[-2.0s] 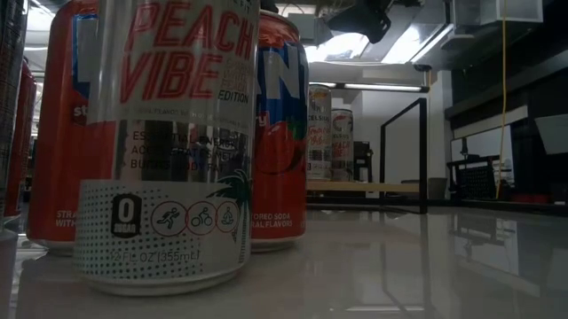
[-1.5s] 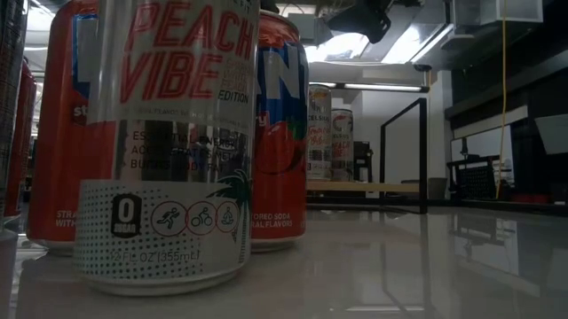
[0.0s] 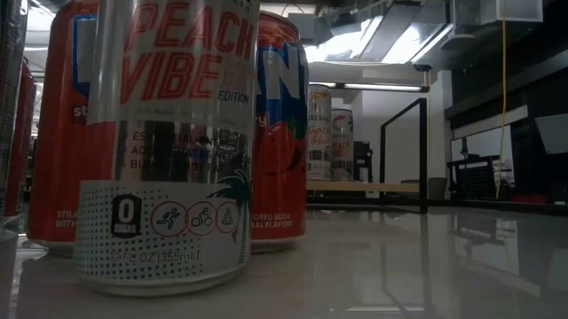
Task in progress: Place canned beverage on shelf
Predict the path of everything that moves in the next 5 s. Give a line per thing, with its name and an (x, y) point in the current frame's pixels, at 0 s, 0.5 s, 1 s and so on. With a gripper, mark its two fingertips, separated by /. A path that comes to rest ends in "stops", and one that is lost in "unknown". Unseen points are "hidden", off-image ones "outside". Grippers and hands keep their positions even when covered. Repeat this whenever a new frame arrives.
right gripper: outside (280, 40)/(257, 44) (280, 61)/(258, 65) (282, 75)/(260, 80) (284, 90)/(261, 95) (286, 116)/(264, 117) (286, 117)/(264, 119) (285, 117)/(265, 119) (283, 115)/(267, 117) (277, 78)/(263, 80) (268, 27)/(256, 31)

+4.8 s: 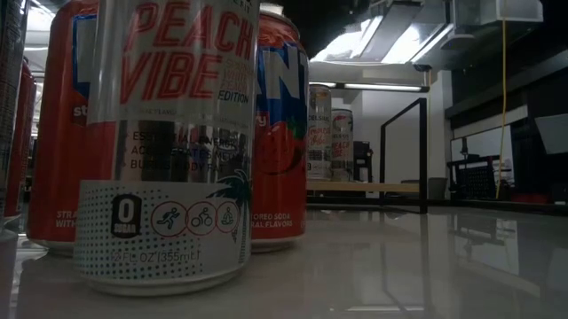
blue Red Bull can: (264, 69) (314, 40) (351, 33) (381, 35) (388, 63) (377, 97) (371, 113) (368, 130) (371, 144) (367, 145) (367, 150)
right gripper: (268, 27)/(256, 31) outside outside outside (393, 39)/(382, 37) (380, 78)/(372, 75) (372, 97)/(367, 93) (368, 115)/(363, 111) (372, 127)/(368, 124) (369, 128)/(365, 124) (369, 133)/(365, 130)

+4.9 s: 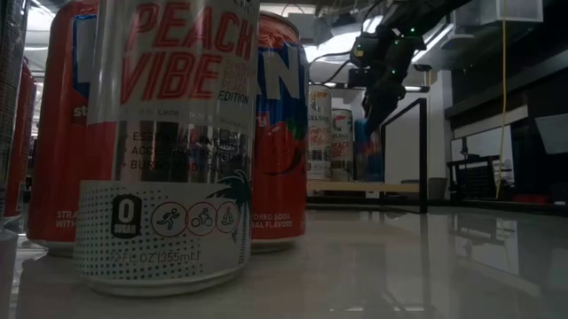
right gripper: (369, 133)/(365, 129) (370, 134)/(365, 130) (371, 134)/(365, 131) (371, 132)/(364, 129) (365, 113)/(360, 111) (360, 70)/(357, 68) outside outside outside outside outside

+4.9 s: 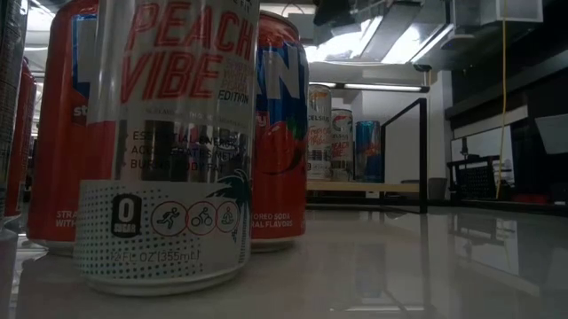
white Celsius can: (4, 102) (4, 102) (4, 102) (4, 102) (4, 102) (4, 102) (4, 102) (4, 94) (6, 68) (46, 52) (141, 61)

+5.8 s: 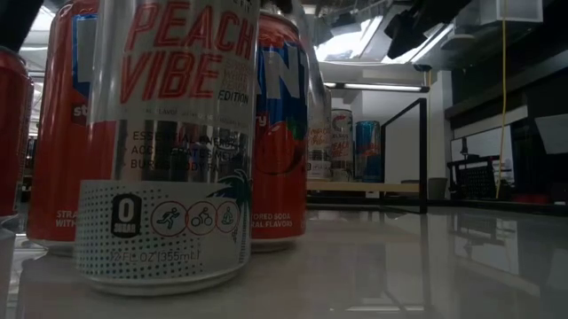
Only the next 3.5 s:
white Celsius can: (291, 75) (296, 108) (300, 141) (298, 151) stops
left gripper: (284, 18)/(264, 25) (292, 52)/(274, 58) (300, 85)/(284, 91) (300, 95)/(284, 100) (302, 93)/(280, 99) (284, 27)/(262, 34) outside outside

